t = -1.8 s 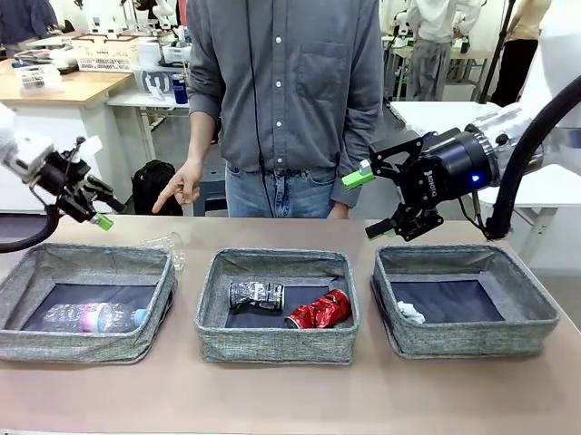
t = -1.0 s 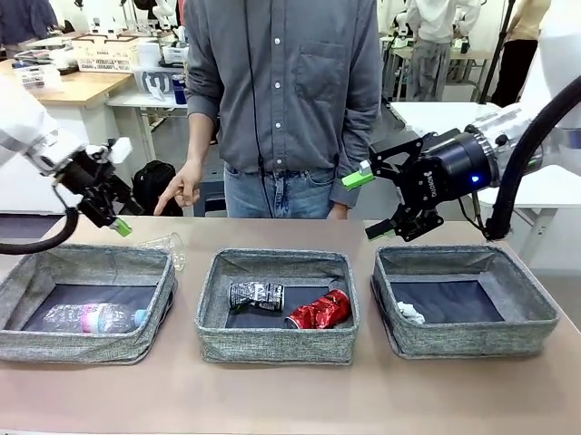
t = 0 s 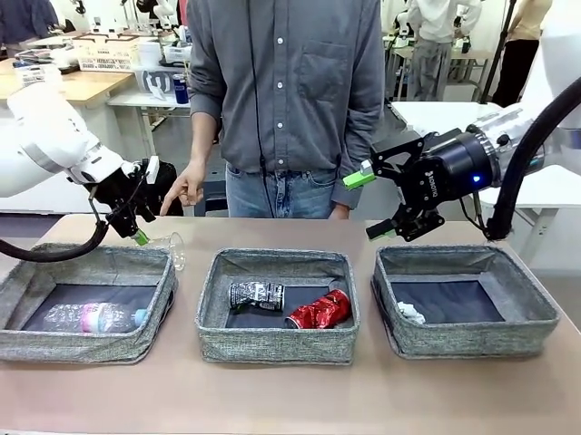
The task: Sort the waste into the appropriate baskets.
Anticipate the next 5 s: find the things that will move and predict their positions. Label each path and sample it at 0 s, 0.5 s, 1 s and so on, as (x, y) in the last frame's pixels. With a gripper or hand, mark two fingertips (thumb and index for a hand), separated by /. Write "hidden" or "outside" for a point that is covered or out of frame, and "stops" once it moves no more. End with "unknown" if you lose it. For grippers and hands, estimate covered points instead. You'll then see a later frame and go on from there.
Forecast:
clear plastic cup: (163, 253) (167, 242) (173, 241) (175, 241) (176, 241) (177, 241) (178, 242) (177, 240) (174, 238) (161, 229) (148, 219)
hand on the left: (192, 201)/(162, 215) (200, 200)/(170, 216) (204, 200)/(174, 215) (205, 199)/(177, 215) (206, 199)/(178, 215) (207, 199)/(180, 215) (207, 199)/(180, 215) (207, 199)/(181, 215) (208, 198)/(183, 215) (211, 203)/(190, 218) (215, 207)/(198, 222)
robot's left gripper: (144, 242)/(152, 221) (141, 253)/(151, 232) (148, 251)/(158, 232) (160, 252)/(166, 235) (168, 248)/(168, 235) (173, 251)/(173, 240) (174, 250)/(174, 246) (173, 248)/(173, 245) (168, 242)/(169, 239) (117, 201)/(118, 197) (98, 197)/(101, 194)

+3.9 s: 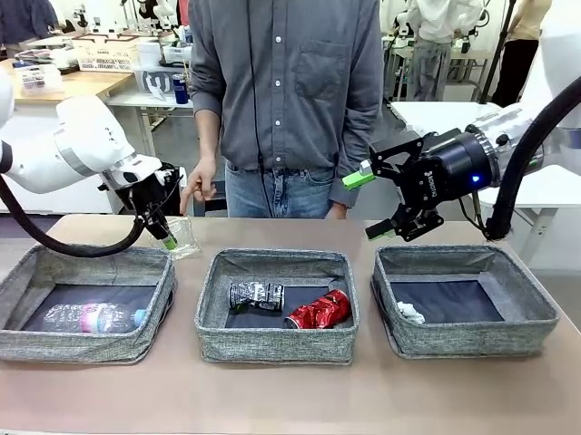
clear plastic cup: (177, 240) (164, 230) (150, 221) (137, 211) (124, 201) (111, 192) (106, 184) (147, 176) (205, 169) (238, 145) (267, 123)
hand on the left: (207, 198)/(182, 214) (211, 202)/(189, 218) (214, 206)/(196, 221) (218, 211)/(203, 225) (222, 215)/(211, 229) (226, 219)/(218, 232) (228, 222)/(222, 235) stops
robot's left gripper: (172, 247)/(172, 244) (129, 206)/(130, 203) (97, 198)/(100, 194) (95, 199)/(98, 195) (99, 199)/(101, 196) (99, 199)/(101, 196) (104, 199)/(105, 197) (148, 181)/(143, 180) (250, 176)/(239, 179) (262, 118)/(248, 120) (273, 135)/(260, 137)

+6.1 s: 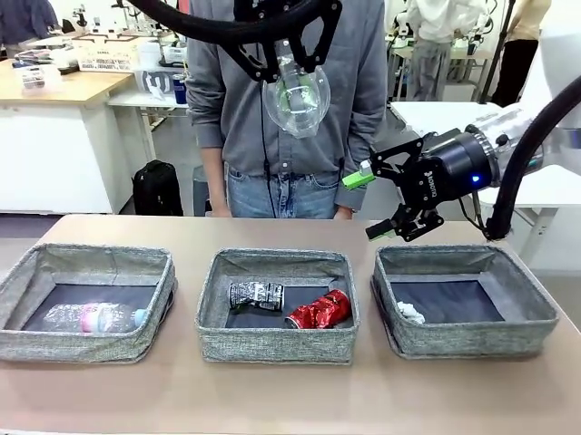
clear plastic cup: (296, 95) (296, 95) (296, 95) (296, 95) (245, 121) (194, 147) (153, 181) (114, 216) (93, 248) (108, 280) (112, 284)
hand on the left: (228, 222)/(222, 235) (228, 222)/(222, 235) (231, 214)/(215, 227) (171, 217)/(133, 236) (172, 216)/(136, 233) (174, 214)/(139, 231) (175, 214)/(141, 230) (176, 213)/(142, 230) (176, 214)/(142, 230) (176, 213)/(143, 229) (181, 213)/(155, 227)
robot's left gripper: (310, 107)/(295, 110) (310, 107)/(295, 110) (310, 107)/(295, 110) (310, 107)/(295, 110) (310, 107)/(296, 110) (224, 139)/(212, 141) (105, 221)/(94, 223) (95, 249)/(85, 251) (112, 236)/(59, 246) (108, 238)/(61, 246) (124, 229)/(72, 240)

